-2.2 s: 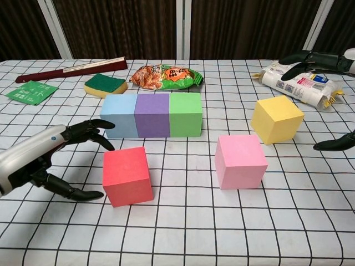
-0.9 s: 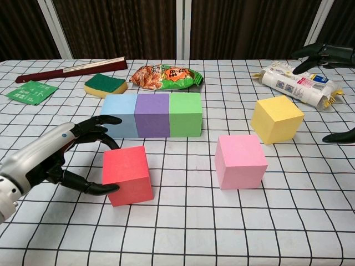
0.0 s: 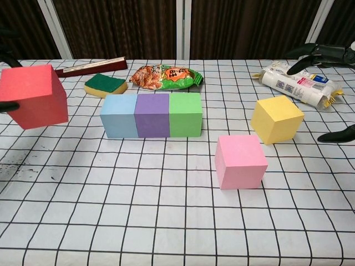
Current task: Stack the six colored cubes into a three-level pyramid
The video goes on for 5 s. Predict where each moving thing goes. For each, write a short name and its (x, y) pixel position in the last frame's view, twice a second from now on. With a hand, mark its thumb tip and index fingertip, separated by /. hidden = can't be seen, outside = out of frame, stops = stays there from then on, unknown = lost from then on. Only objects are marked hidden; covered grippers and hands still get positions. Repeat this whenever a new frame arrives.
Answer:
red cube: (34, 96) (89, 78) (111, 80) (125, 82) (126, 87) stops
left robot hand: (19, 106)/(20, 34) (74, 81)/(95, 22) (97, 80)/(117, 28) (112, 81)/(130, 34) (115, 85)/(131, 40) (114, 87)/(131, 42) (94, 78)/(109, 30) (66, 66)/(78, 14) outside outside outside
right robot hand: (318, 139)/(285, 55) (319, 124)/(288, 38) (322, 127)/(291, 42) (323, 128)/(293, 46) (323, 129)/(293, 47) (323, 130)/(293, 48) (317, 119)/(287, 38) (265, 98)/(239, 21) (179, 94)/(156, 28) (140, 100)/(125, 39) (125, 100)/(117, 43)

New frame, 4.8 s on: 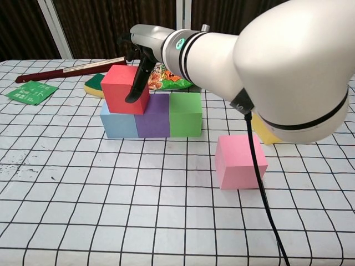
red cube: (125, 89) (125, 89) (125, 82) (123, 75) (124, 81) (126, 87) (126, 88) stops
right robot hand: (126, 100)/(117, 42) (124, 100)/(117, 45) (124, 88)/(120, 32) (125, 81)/(112, 27) (127, 86)/(112, 33) (130, 92)/(114, 39) (129, 93)/(113, 42) (128, 95)/(112, 44) (126, 95)/(110, 44) (127, 94)/(112, 43) (128, 95)/(114, 45)

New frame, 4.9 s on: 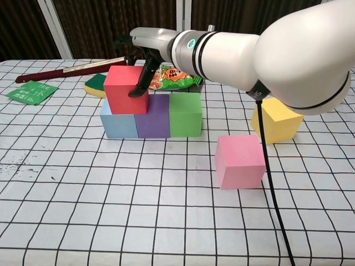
right robot hand: (129, 95)/(114, 45) (128, 96)/(114, 47) (142, 91)/(122, 37) (178, 91)/(158, 35) (202, 111)/(184, 61) (194, 121)/(177, 72) (192, 116)/(177, 70) (193, 114)/(177, 68) (192, 115)/(176, 68) (192, 116)/(176, 70) (191, 117)/(175, 71)

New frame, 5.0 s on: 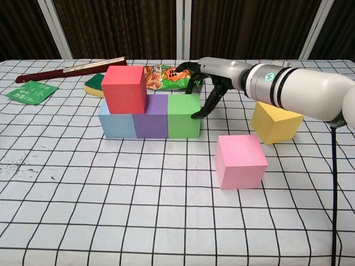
pink cube: (240, 162) (240, 162) (240, 162) (240, 162) (240, 162) (240, 162) (240, 161) (233, 131) (204, 80) (179, 75) (169, 84)
right robot hand: (191, 117)/(175, 71) (190, 117)/(174, 71) (188, 113)/(170, 62) (205, 106)/(183, 45) (246, 131)/(214, 63) (266, 173)/(227, 104) (258, 174)/(225, 106) (248, 141)/(218, 70) (217, 86)/(188, 19) (189, 77)/(163, 20) (178, 84)/(154, 29)

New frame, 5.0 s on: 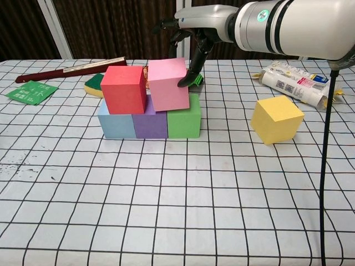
pink cube: (168, 84) (166, 86) (164, 85) (165, 85) (164, 86) (163, 87) (162, 88) stops
right robot hand: (177, 85)/(154, 30) (175, 87)/(153, 33) (173, 87)/(152, 31) (173, 86)/(155, 31) (173, 87)/(153, 32) (171, 89)/(151, 33) (171, 89)/(150, 34) (168, 90)/(148, 35) (167, 91)/(148, 36) (167, 91)/(149, 38) (170, 89)/(149, 33)

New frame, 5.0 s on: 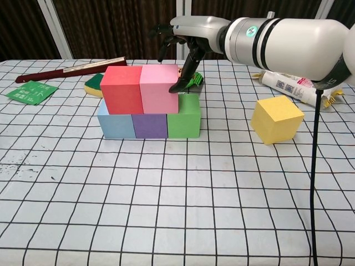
yellow cube: (276, 120) (276, 120) (276, 120) (276, 120) (276, 120) (273, 94) (242, 35) (178, 16) (141, 35) (132, 42) (129, 43)
right robot hand: (169, 91)/(148, 35) (181, 57)/(165, 0) (267, 79)/(236, 21) (317, 118)/(273, 69) (297, 127)/(257, 77) (288, 99)/(257, 45) (255, 36)/(235, 0) (187, 11)/(169, 0) (147, 32)/(133, 0) (137, 40)/(126, 0) (134, 41)/(122, 0)

